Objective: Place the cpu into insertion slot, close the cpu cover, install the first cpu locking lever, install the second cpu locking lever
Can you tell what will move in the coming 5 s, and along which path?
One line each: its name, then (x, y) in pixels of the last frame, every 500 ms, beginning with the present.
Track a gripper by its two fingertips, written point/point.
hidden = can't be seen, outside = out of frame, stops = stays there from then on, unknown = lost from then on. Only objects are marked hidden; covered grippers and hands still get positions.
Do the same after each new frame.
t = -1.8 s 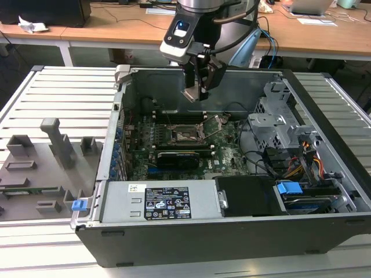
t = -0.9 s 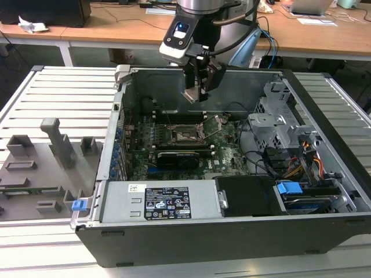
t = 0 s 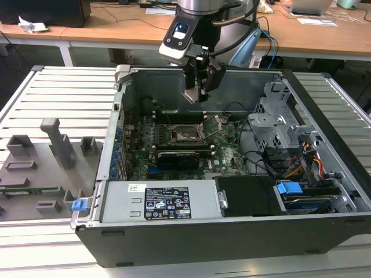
gripper: (202, 102)/(191, 91) (202, 103)/(191, 92) (201, 104)/(191, 93) (201, 106)/(191, 95) (200, 107)/(190, 95) (200, 107)/(190, 96) stops

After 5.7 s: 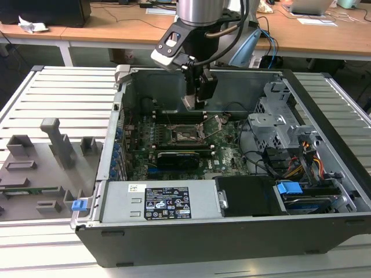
silver CPU chip: (191, 103) (191, 104) (191, 106) (191, 109) (191, 112) (191, 116) (191, 117) (190, 117) (190, 118) stops
gripper: (199, 110)/(192, 98) (197, 112)/(191, 99) (197, 113)/(192, 100) (196, 116)/(192, 104) (195, 120)/(192, 107) (195, 124)/(192, 111) (194, 125)/(192, 113) (194, 127)/(192, 114) (193, 126)/(192, 114) (193, 128)/(191, 115) (193, 129)/(191, 117)

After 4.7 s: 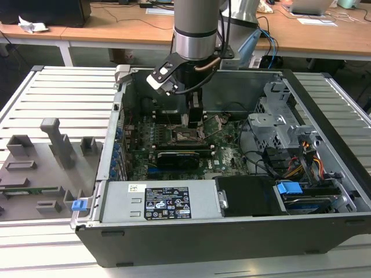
silver CPU chip: (190, 120) (190, 121) (189, 121) (189, 121) (188, 123) (188, 124) (187, 126) (187, 127) (186, 128) stops
gripper: (193, 128)/(191, 116) (192, 130)/(191, 118) (192, 130)/(190, 118) (192, 130)/(190, 118) (191, 131)/(190, 119) (191, 133)/(189, 121) (190, 134)/(188, 122) (189, 135)/(187, 123) (188, 137)/(186, 125) stops

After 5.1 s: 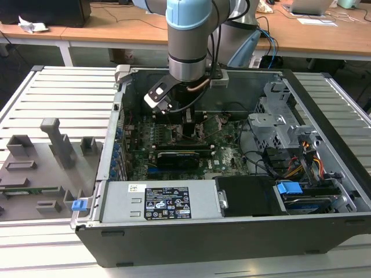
gripper: (187, 140)/(186, 128) (187, 141)/(186, 129) (187, 141)/(186, 130) (187, 142)/(186, 130) (187, 142)/(186, 130) (187, 142)/(186, 129) (187, 140)/(186, 127) (187, 136)/(186, 130) (187, 132)/(187, 132) stops

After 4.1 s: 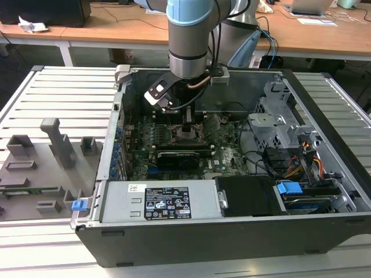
gripper: (187, 132)/(187, 132) (187, 132)/(187, 132) (187, 131)/(187, 131) (187, 130)/(187, 130) (187, 130)/(187, 130) (187, 130)/(187, 130) (187, 129)/(187, 128) (187, 126)/(187, 126) stops

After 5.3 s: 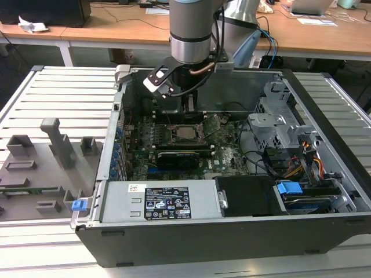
gripper: (188, 124)/(188, 124) (190, 123)/(190, 123) (190, 120)/(190, 120) (193, 120)/(193, 120) (196, 120)/(196, 120) (199, 120)/(199, 120) (200, 120)/(200, 119) (201, 119)/(201, 119) (202, 119)/(202, 119) (206, 119)/(206, 119) (211, 119)/(211, 119)

